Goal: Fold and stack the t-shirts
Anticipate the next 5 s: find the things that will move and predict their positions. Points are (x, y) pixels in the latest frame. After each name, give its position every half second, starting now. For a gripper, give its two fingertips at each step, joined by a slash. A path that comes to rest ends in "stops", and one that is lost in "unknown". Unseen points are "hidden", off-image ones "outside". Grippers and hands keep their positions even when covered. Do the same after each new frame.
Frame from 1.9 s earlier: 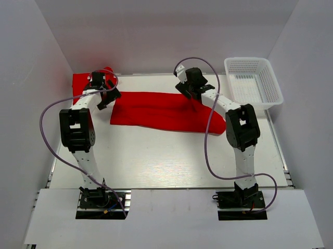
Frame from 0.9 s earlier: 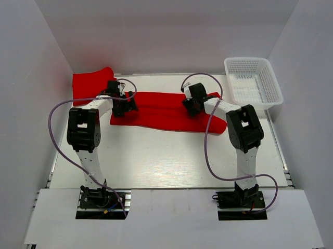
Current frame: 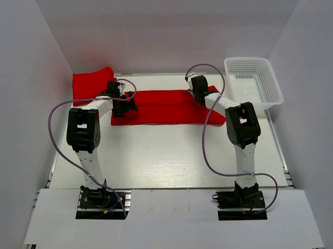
red t-shirt: (168, 107) (168, 107) (168, 108) (168, 108) (168, 108) (168, 108) (169, 108) (169, 108) (168, 110) (166, 126) (165, 125)
robot's left gripper: (124, 116)/(137, 111) (123, 116)/(136, 111) (121, 118)/(134, 113) (120, 119)/(134, 115) (120, 120)/(134, 115) (120, 120)/(133, 116) (119, 121)/(133, 116) (120, 99)/(134, 95) (117, 115)/(131, 111) (133, 162)/(145, 155) (124, 118)/(140, 115)
robot's right gripper: (202, 97)/(202, 97) (202, 90)/(205, 88) (197, 80)/(200, 78) (194, 91)/(204, 88) (195, 92)/(201, 90) (196, 82)/(196, 82) (192, 83)/(205, 81) (191, 99)/(205, 97) (190, 111)/(203, 112) (184, 97)/(196, 98) (183, 96)/(196, 96)

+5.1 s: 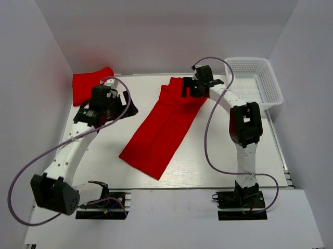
red t-shirt: (164, 125) (164, 125) (181, 118) (184, 118) (185, 118) (185, 118) (185, 119) (182, 123) (182, 120) (184, 112) (183, 110)
robot's left gripper: (122, 115)/(138, 111) (124, 111)/(139, 106) (127, 138)/(142, 134) (140, 143)/(154, 144) (143, 150)/(156, 152) (151, 151)/(157, 152) (154, 154)/(154, 154) (151, 161)/(151, 161) (158, 142)/(158, 142) (162, 118)/(162, 118) (164, 107)/(164, 107)
robot's right gripper: (181, 96)/(195, 96) (176, 118)/(190, 118) (188, 105)/(202, 107) (196, 121)/(211, 121) (191, 157)/(205, 158) (185, 163)/(198, 166) (191, 167)/(191, 167) (192, 171)/(192, 171) (193, 155)/(193, 155) (201, 133)/(201, 133) (202, 122)/(202, 122)

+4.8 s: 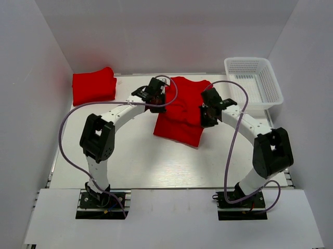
red t-shirt: (183, 111) (183, 109) (184, 108) (184, 107) (184, 107) (184, 107) (185, 107) (181, 117) (178, 123) (177, 120) (176, 116)
robot's left gripper: (163, 112)/(163, 112) (165, 107)/(165, 107) (165, 99)/(171, 99) (151, 88)/(164, 86) (147, 119)/(161, 120) (153, 124)/(161, 125) (159, 127)/(161, 127) (158, 138)/(158, 138) (156, 131)/(156, 131) (156, 109)/(156, 109) (156, 97)/(156, 97)
robot's right gripper: (203, 127)/(203, 127) (203, 119)/(203, 119) (200, 108)/(204, 109) (198, 96)/(212, 100) (195, 133)/(208, 136) (191, 134)/(202, 138) (193, 137)/(196, 139) (198, 141)/(198, 141) (204, 142)/(204, 142) (203, 119)/(203, 119) (202, 107)/(202, 107)

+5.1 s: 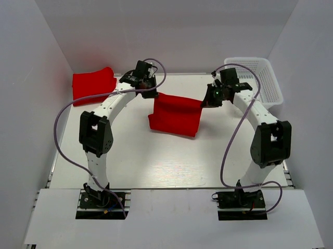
red t-shirt: (176, 115) (175, 116) (175, 116) (175, 116) (176, 116) (170, 109) (148, 91) (128, 84) (116, 82) (108, 74) (99, 70)
robot's left gripper: (156, 97)/(156, 97) (152, 99)/(162, 97) (147, 101)/(161, 101) (154, 113)/(164, 115) (164, 117)/(164, 117) (160, 104)/(160, 105) (142, 82)/(142, 82) (119, 73)/(120, 73) (105, 71)/(105, 71) (102, 63)/(103, 64) (92, 59)/(93, 59)
robot's right gripper: (202, 106)/(202, 106) (197, 105)/(202, 106) (197, 101)/(209, 104) (203, 114)/(217, 117) (213, 114)/(228, 117) (220, 117)/(236, 121) (220, 115)/(237, 119) (220, 111)/(236, 115) (217, 109)/(232, 113) (214, 106)/(229, 110) (214, 104)/(228, 109)

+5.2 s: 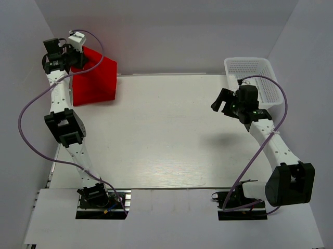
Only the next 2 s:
red t-shirt: (96, 69) (95, 79) (93, 83) stops
robot's left gripper: (87, 59)/(87, 59) (84, 71)/(85, 71) (66, 77)/(82, 79) (71, 75)/(86, 75) (119, 100)/(134, 100)
robot's right gripper: (212, 105)/(227, 110) (211, 104)/(226, 109) (212, 105)/(226, 110) (211, 104)/(226, 109) (208, 115)/(223, 119)

